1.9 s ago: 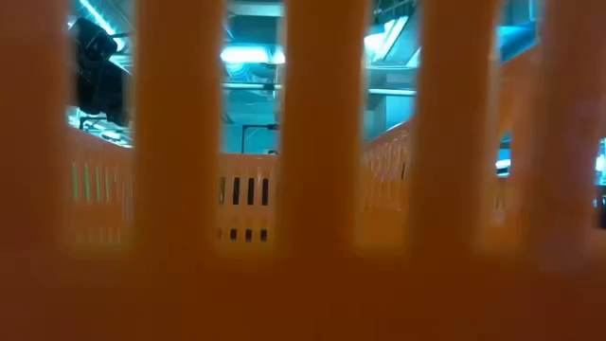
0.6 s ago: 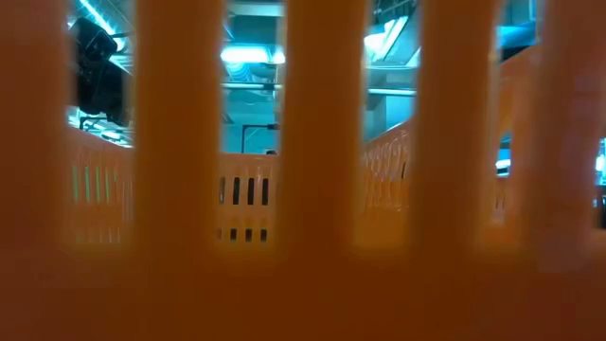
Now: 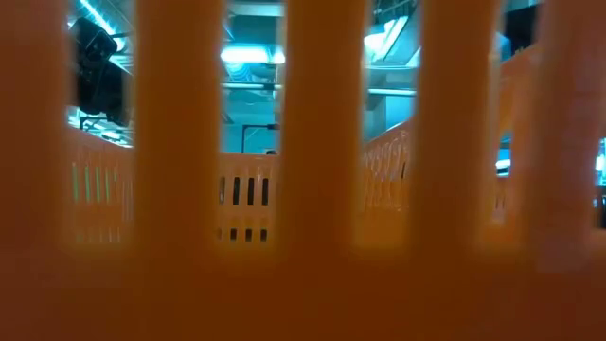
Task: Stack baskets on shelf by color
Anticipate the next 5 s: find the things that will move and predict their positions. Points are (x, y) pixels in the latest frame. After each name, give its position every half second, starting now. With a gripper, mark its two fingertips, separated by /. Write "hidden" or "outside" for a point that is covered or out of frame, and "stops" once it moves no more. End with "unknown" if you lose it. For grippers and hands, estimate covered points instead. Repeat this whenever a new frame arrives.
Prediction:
left gripper: (123, 125)/(142, 119) (123, 125)/(142, 119) (124, 108)/(143, 102) (124, 93)/(145, 87) (125, 87)/(147, 81) stops
right gripper: outside outside outside outside outside outside outside (502, 155)/(535, 155) (502, 172)/(535, 172) (505, 174)/(535, 174) (509, 172)/(526, 172)

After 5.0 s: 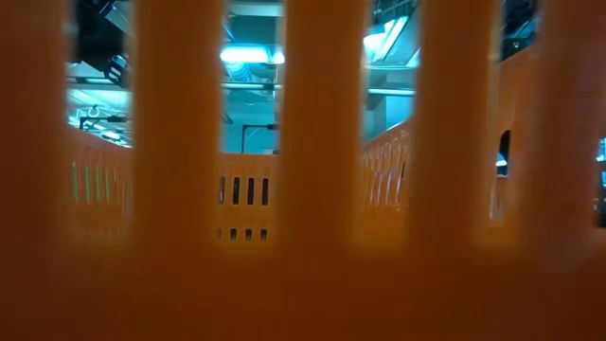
left gripper: (126, 87)/(148, 81) (126, 87)/(148, 81) (125, 71)/(147, 64) (124, 55)/(146, 47) outside outside outside outside outside outside outside
right gripper: (509, 172)/(526, 172) (511, 169)/(521, 169) (519, 169)/(529, 169) (527, 170)/(537, 170) outside outside outside outside outside outside outside

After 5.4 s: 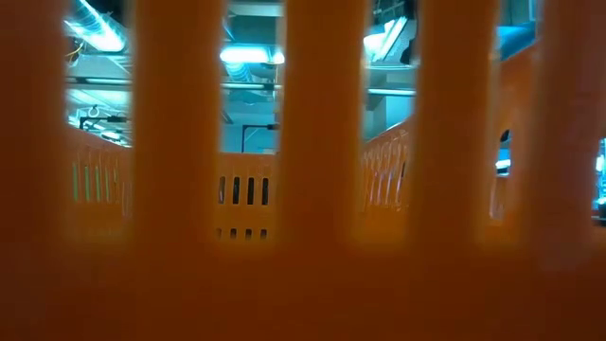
left gripper: outside outside outside outside outside outside outside outside (57, 98)/(34, 96) (65, 112)/(41, 111) (74, 126)/(47, 125)
right gripper: (402, 62)/(421, 64) (403, 71)/(422, 74) (399, 71)/(428, 77) (399, 73)/(434, 80) (401, 77)/(437, 81) outside outside outside outside outside outside

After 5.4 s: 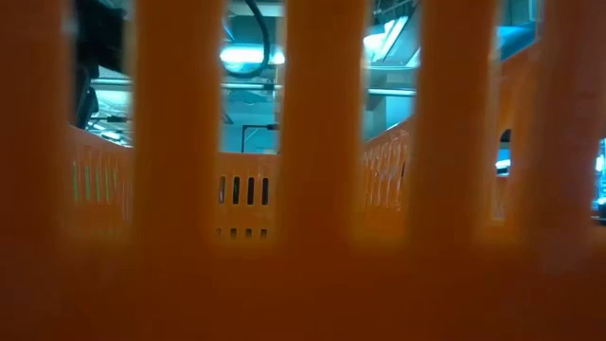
green plastic basket: (85, 185) (85, 185) (85, 185) (85, 184) (85, 182) (207, 60) hidden hidden (344, 45) (343, 67) (339, 78)
left gripper: (80, 137)/(52, 137) (80, 137)/(52, 137) (79, 137)/(52, 137) (83, 160)/(61, 160) (83, 163)/(74, 163) outside outside outside outside (327, 42)/(319, 42) (327, 55)/(319, 55)

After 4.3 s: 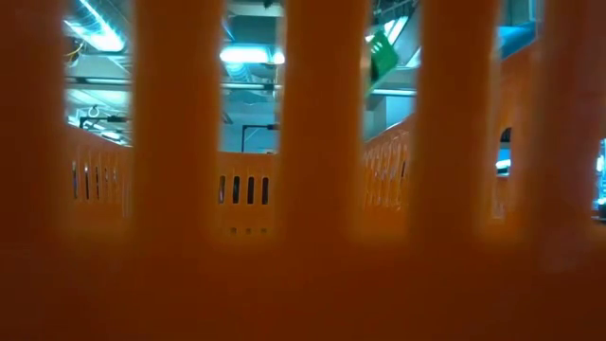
green plastic basket: (346, 63) (340, 74) (340, 85) (339, 89) (343, 106) (351, 127) stops
left gripper: (327, 36)/(319, 36) (327, 50)/(319, 50) (328, 62)/(321, 62) (330, 66)/(318, 66) (339, 59)/(308, 59) (343, 47)/(305, 47) outside outside outside outside outside
right gripper: outside outside outside outside outside outside outside (376, 40)/(418, 36) (367, 84)/(412, 81) (363, 119)/(407, 105) (364, 117)/(405, 97)

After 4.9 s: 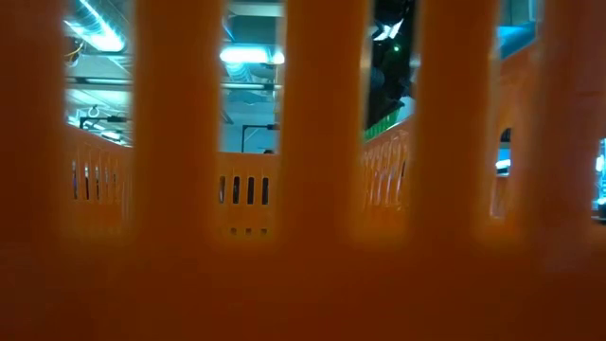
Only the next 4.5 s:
green plastic basket: (351, 131) (351, 131) (352, 131) (353, 131) (354, 131) (360, 131) (367, 131) (374, 131) (392, 130) (402, 129)
right gripper: (362, 131)/(402, 106) (369, 77)/(407, 72) (369, 86)/(390, 88) (377, 98)/(395, 99) (385, 111)/(400, 110) (390, 114)/(403, 113) (395, 115)/(405, 114) (401, 116)/(407, 116) (411, 115)/(417, 115) (407, 113)/(412, 113)

